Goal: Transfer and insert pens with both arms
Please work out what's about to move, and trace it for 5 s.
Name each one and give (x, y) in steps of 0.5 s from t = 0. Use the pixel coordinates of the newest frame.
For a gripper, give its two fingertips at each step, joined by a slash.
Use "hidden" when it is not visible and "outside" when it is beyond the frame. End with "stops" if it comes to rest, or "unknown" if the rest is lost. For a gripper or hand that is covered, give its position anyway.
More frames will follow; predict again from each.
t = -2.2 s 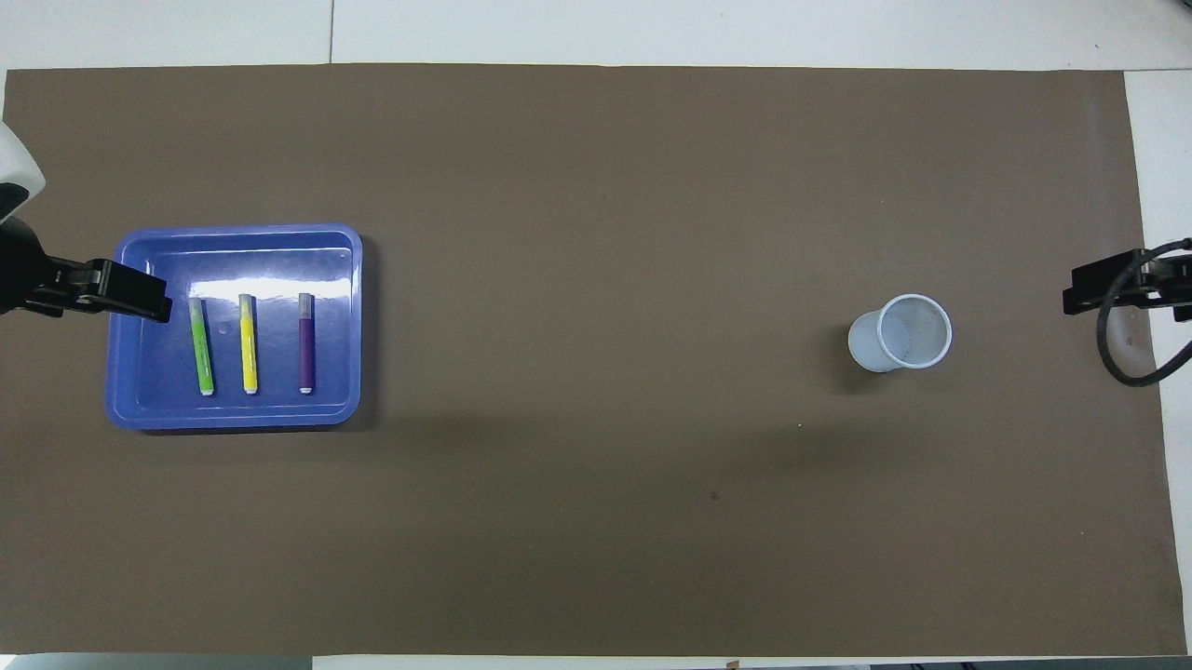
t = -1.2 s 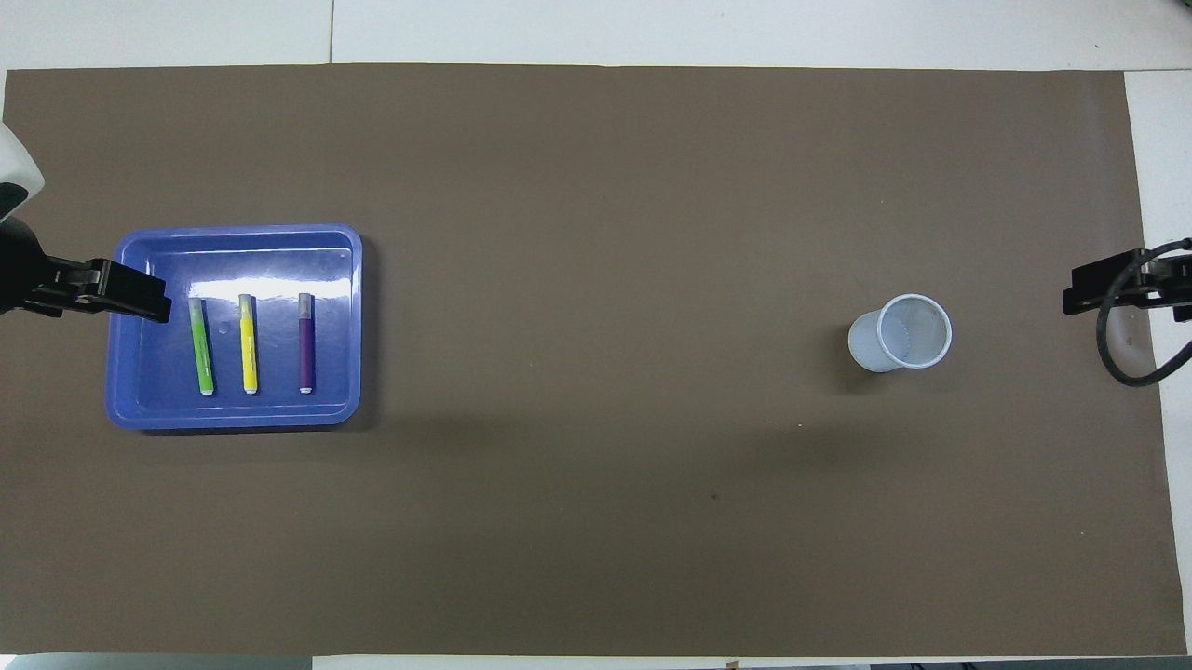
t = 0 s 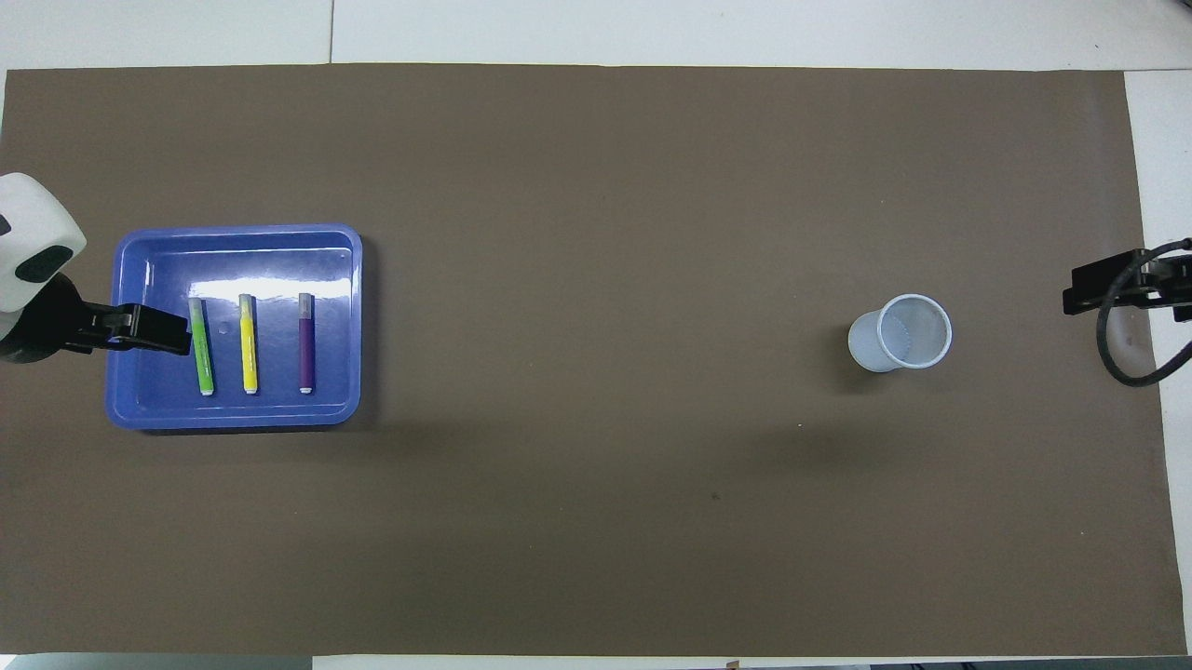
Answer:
green pen: (201, 346) (201, 346) (201, 346) (201, 346) (201, 346) (202, 345) (203, 345) (208, 337) (251, 331) (322, 335) (416, 349)
robot's left gripper: (181, 339)/(89, 338) (192, 356)/(111, 357) (198, 345)/(128, 349) (208, 354)/(143, 360) (221, 347)/(168, 354) (218, 344)/(181, 349) (208, 343)/(197, 345) (211, 332)/(199, 335) (262, 315)/(249, 321) (338, 319)/(330, 333) (465, 354)/(460, 370)
robot's right gripper: (1183, 310)/(1078, 303) (1183, 310)/(1078, 303) (1093, 320)/(999, 320) (957, 332)/(887, 321) (854, 356)/(792, 336) (786, 367)/(732, 329) (764, 366)/(714, 325) (710, 371)/(659, 325) (701, 368)/(649, 322) (654, 371)/(601, 325) (600, 387)/(546, 336)

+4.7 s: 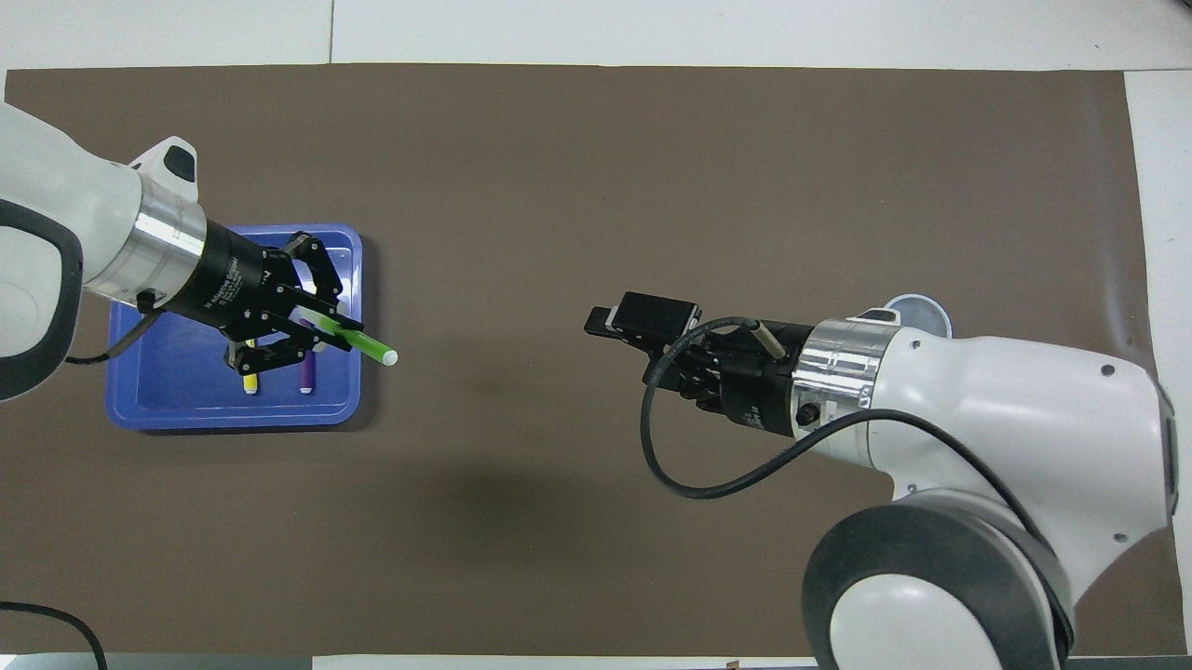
green pen: (352, 337) (450, 356) (517, 371) (522, 376) (523, 375) (523, 373) (523, 368) (575, 367) (742, 352) (887, 332) (906, 331)
robot's left gripper: (388, 339)/(380, 354) (480, 354)/(476, 370) (501, 362)/(497, 379) (507, 362)/(503, 379) (506, 362)/(503, 379) (505, 360)/(502, 377) (502, 357)/(499, 374) (499, 329)/(492, 386) (459, 300)/(441, 393) (366, 291)/(337, 373) (279, 301)/(231, 357)
robot's right gripper: (630, 374)/(578, 323) (598, 387)/(545, 341) (568, 395)/(525, 364) (555, 401)/(515, 376) (555, 387)/(520, 364) (554, 374)/(526, 355) (546, 367)/(535, 359) (576, 350)/(565, 341) (783, 349)/(768, 349) (953, 301)/(938, 309) (950, 291)/(938, 299)

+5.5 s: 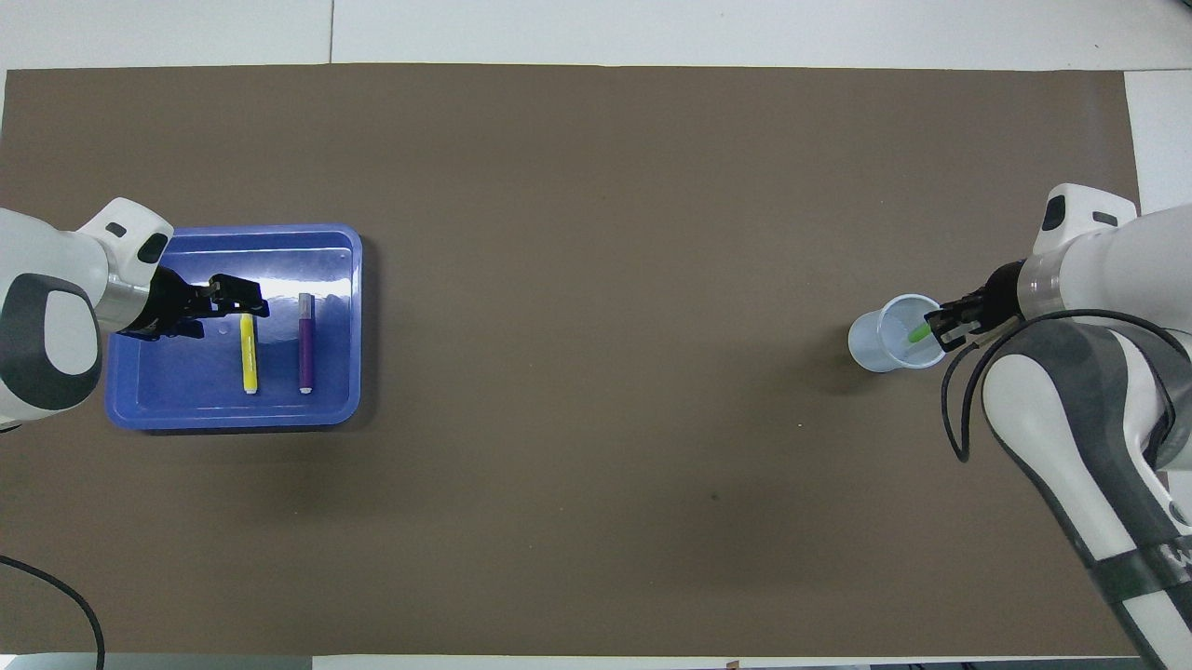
green pen: (926, 329) (916, 338) (899, 330) (897, 329) (896, 329) hidden hidden hidden (896, 329) stops
yellow pen: (248, 344) (248, 344) (248, 344) (245, 344) (240, 343) (229, 335) (308, 328) (449, 336) (503, 356) stops
robot's left gripper: (260, 307)/(199, 325) (261, 313)/(199, 316) (269, 324)/(218, 325) (249, 325)/(238, 325) (249, 326)/(238, 326) (237, 309)/(225, 312) (329, 299)/(319, 310) (435, 320)/(429, 335) (481, 343)/(478, 360) stops
robot's right gripper: (945, 316)/(933, 323) (935, 325)/(923, 332) (948, 320)/(921, 337) (965, 285)/(903, 321) (831, 319)/(770, 311) (759, 337)/(703, 299) (691, 336)/(638, 279) (618, 361)/(558, 307) (565, 380)/(507, 335) (553, 374)/(514, 344) (546, 370)/(518, 348)

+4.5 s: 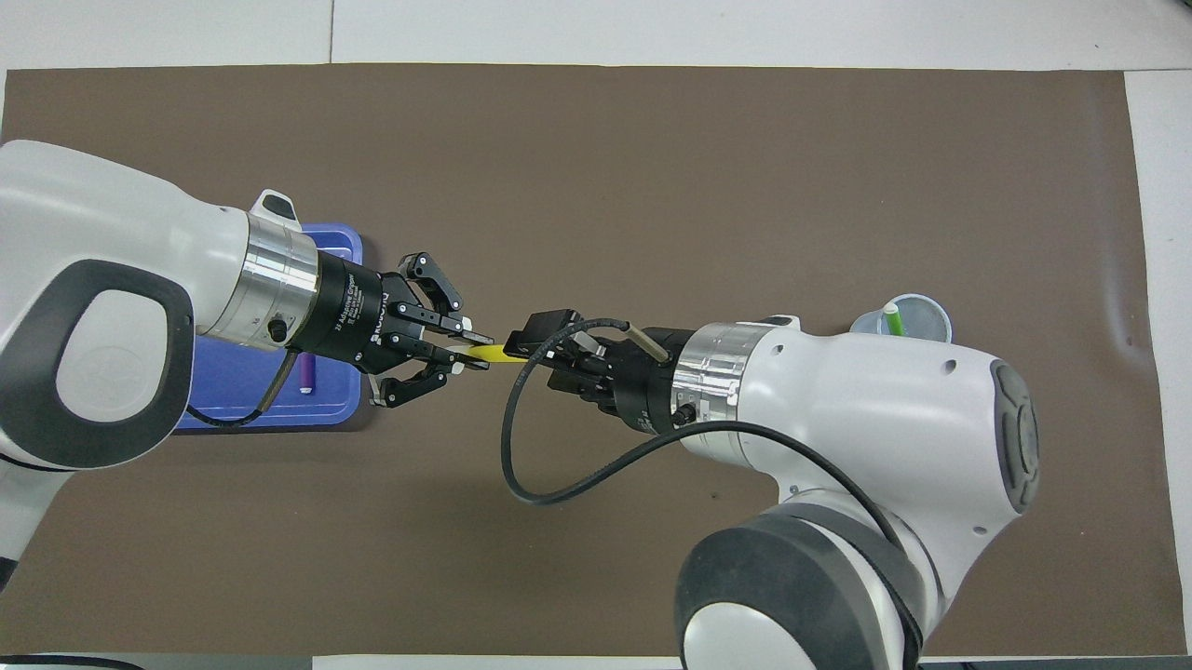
green pen: (896, 329) (896, 329) (896, 329) hidden (896, 329) (896, 329) (896, 329) (884, 338) (863, 351) (876, 361) (876, 360)
yellow pen: (505, 356) (508, 356) (510, 356) (540, 352) (759, 322) (919, 311) (932, 330) (912, 335) (885, 328) (877, 348) (865, 355)
translucent plastic cup: (901, 333) (901, 333) (901, 333) hidden (901, 333) (901, 333) (901, 333) (885, 344) (863, 358) stops
robot's left gripper: (483, 343)/(480, 359) (487, 345)/(484, 361) (488, 345)/(485, 361) (487, 316)/(476, 381) (447, 300)/(418, 387) (316, 314)/(266, 367) (298, 326)/(235, 342) (318, 315)/(255, 320) (325, 314)/(267, 317) (315, 312)/(284, 313) (305, 312)/(294, 312)
robot's right gripper: (554, 375)/(513, 344) (547, 371)/(517, 348) (539, 362)/(527, 353) (596, 353)/(584, 345) (885, 302)/(871, 308) (958, 304)/(946, 314) (954, 322)/(944, 332) (950, 332)/(939, 342) (914, 315)/(900, 326) (946, 298)/(890, 340) (921, 300)/(861, 338)

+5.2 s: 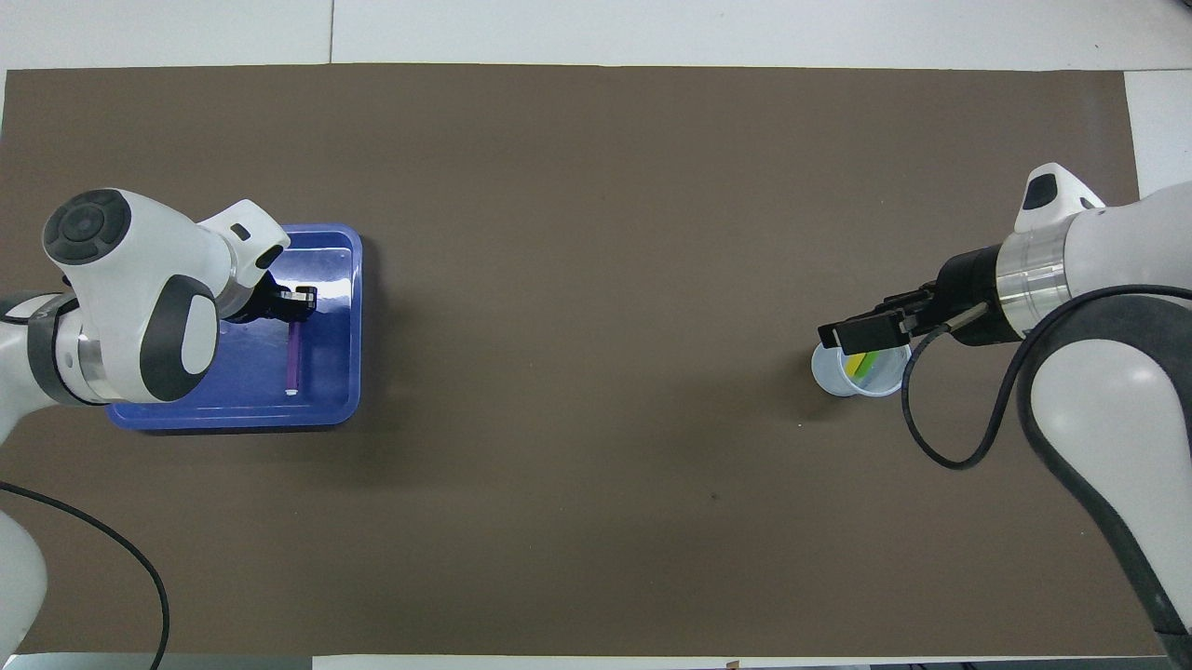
purple pen: (294, 341) (301, 339) (386, 334) (502, 328) (522, 339) (530, 343) (530, 342) (548, 344) (651, 350) (899, 329) (887, 351)
robot's left gripper: (301, 312)/(290, 312) (284, 307)/(272, 311) (367, 309)/(358, 322) (469, 318)/(466, 334) (499, 338)/(497, 354) (499, 337)/(497, 354) (498, 335)/(497, 351) (497, 315)/(494, 356) (485, 280)/(478, 374) (462, 261)/(457, 358) (429, 262)/(409, 353)
robot's right gripper: (886, 309)/(825, 336) (763, 344)/(701, 327) (672, 346)/(614, 298) (610, 359)/(550, 307) (573, 369)/(525, 336) (578, 341)/(540, 313) (563, 335)/(550, 325) (563, 335)/(551, 326) (720, 336)/(705, 336) (913, 313)/(900, 321) (904, 335)/(890, 345)

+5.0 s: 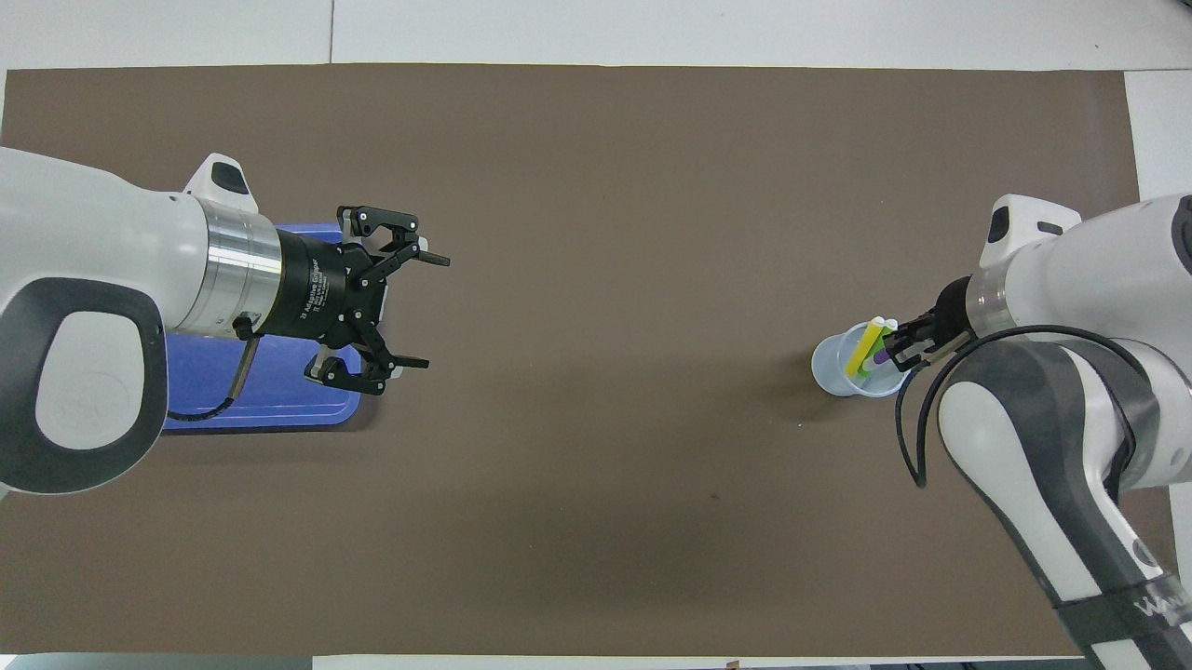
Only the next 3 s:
robot's left gripper: (426, 262)/(405, 353) (297, 299)/(231, 361) (197, 326)/(94, 339) (175, 335)/(74, 328) (172, 324)/(69, 325) stops
robot's right gripper: (904, 336)/(889, 346) (955, 305)/(890, 349) (1097, 290)/(1010, 333) outside/(1096, 356) outside/(1103, 349) stops

